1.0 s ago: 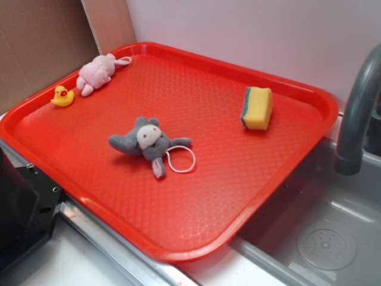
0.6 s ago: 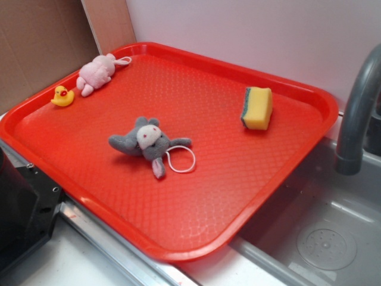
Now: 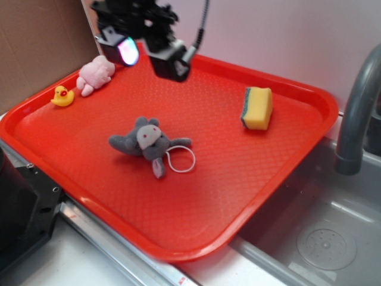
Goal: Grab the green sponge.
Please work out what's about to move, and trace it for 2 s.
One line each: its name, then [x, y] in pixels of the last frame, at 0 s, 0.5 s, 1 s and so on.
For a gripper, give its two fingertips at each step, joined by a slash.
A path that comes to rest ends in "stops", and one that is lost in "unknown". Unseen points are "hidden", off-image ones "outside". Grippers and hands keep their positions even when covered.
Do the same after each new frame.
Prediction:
robot's right gripper: [136, 67]/[176, 77] [155, 77]/[196, 87] [207, 87]/[251, 91] [245, 108]/[292, 109] [259, 108]/[291, 111]

